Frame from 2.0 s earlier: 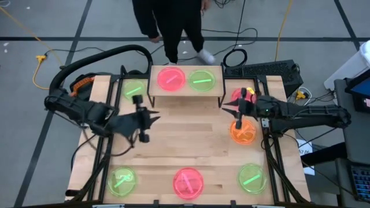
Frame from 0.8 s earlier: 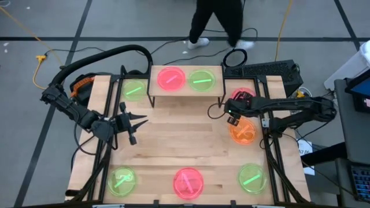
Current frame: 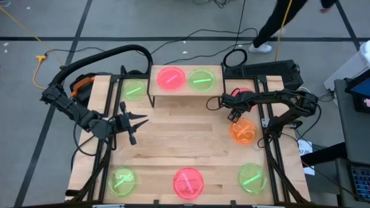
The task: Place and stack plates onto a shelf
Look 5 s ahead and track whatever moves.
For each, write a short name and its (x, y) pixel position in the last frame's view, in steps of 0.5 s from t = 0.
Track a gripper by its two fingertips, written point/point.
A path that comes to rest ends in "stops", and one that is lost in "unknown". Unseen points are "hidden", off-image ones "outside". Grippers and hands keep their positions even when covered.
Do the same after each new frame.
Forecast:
pink plastic plate: (244, 98) (245, 98) (243, 96) (242, 92) (232, 86) (222, 80) (211, 75) (202, 75) (204, 78) (202, 80) (202, 80)
robot's right gripper: (237, 110)/(241, 105) (240, 109)/(240, 108) (239, 104)/(239, 104) (238, 100)/(238, 100) (238, 94)/(238, 94) (227, 82)/(227, 82) (208, 83)/(208, 83) (198, 84)/(198, 84) (198, 87)/(198, 87) (196, 90)/(196, 89) (197, 90)/(198, 85)

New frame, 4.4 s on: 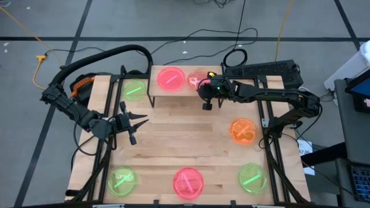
robot's left gripper: (148, 116)/(149, 120) (148, 116)/(149, 120) (146, 112)/(148, 116) (139, 98)/(141, 101) (134, 99)/(136, 101) (135, 100)/(137, 103) (135, 95)/(141, 104) (137, 95)/(143, 104) (132, 91)/(140, 99) (132, 89)/(139, 97) (133, 98)/(139, 106)
robot's right gripper: (196, 90)/(196, 90) (196, 91)/(197, 87) (198, 95)/(199, 89) (207, 100)/(207, 94) (215, 96)/(217, 90) (217, 97)/(219, 91) (215, 99)/(217, 93) (215, 99)/(217, 94) (215, 101)/(217, 96) (217, 100)/(219, 94) (217, 99)/(219, 93)

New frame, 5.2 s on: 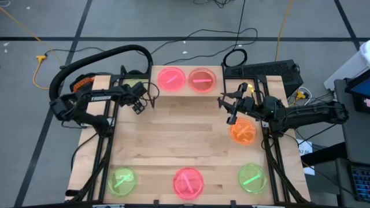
green plastic plate: (135, 88) (135, 87) (135, 87) (135, 87) (133, 81) (138, 73) (162, 71) (174, 76) stops
robot's left gripper: (131, 97)/(138, 104) (132, 95)/(137, 101) (135, 98)/(136, 99) (135, 100)/(135, 100) (134, 94)/(134, 94) (136, 83)/(136, 83) (161, 84)/(161, 84) (169, 87)/(169, 87) (167, 87)/(167, 87) stops

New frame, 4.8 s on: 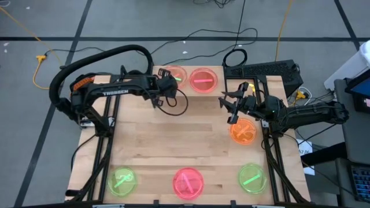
robot's left gripper: (166, 84)/(166, 86) (165, 86)/(165, 87) (171, 82)/(170, 84) (164, 94)/(164, 97) (146, 94)/(147, 96) (145, 94)/(146, 96) (146, 94)/(146, 96) (147, 93)/(148, 95) (148, 91)/(149, 94) stops

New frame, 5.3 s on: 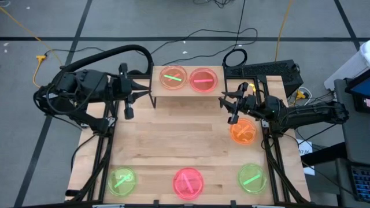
orange plastic plate: (243, 131) (243, 131) (243, 131) (243, 131) (243, 131) (243, 131) (243, 131) (243, 131) (236, 131) (215, 120) (204, 105)
robot's left gripper: (151, 88)/(151, 91) (157, 104)/(157, 107) (162, 93)/(165, 109) (152, 92)/(159, 107) (140, 92)/(150, 104) (144, 102)/(150, 116) stops
robot's right gripper: (219, 97)/(221, 92) (219, 97)/(221, 92) (217, 101)/(218, 96) (214, 110)/(215, 105) (219, 119)/(220, 115) (232, 136)/(233, 132) (233, 143)/(236, 134) (237, 141)/(239, 133) (237, 141)/(237, 141) (217, 138)/(217, 138) (205, 105)/(205, 105)

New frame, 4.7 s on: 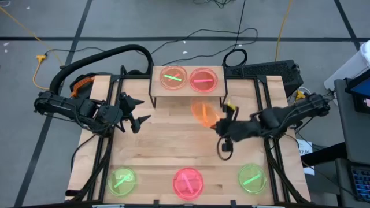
orange plastic plate: (205, 113) (204, 99) (202, 84) (202, 79) stops
robot's right gripper: (211, 127)/(211, 127) (204, 92)/(204, 92) (200, 86)/(200, 86) (203, 88)/(203, 88) (202, 89)/(203, 86) (199, 90)/(200, 85) (199, 93)/(200, 87) (206, 110)/(207, 104) (208, 116)/(209, 110) stops

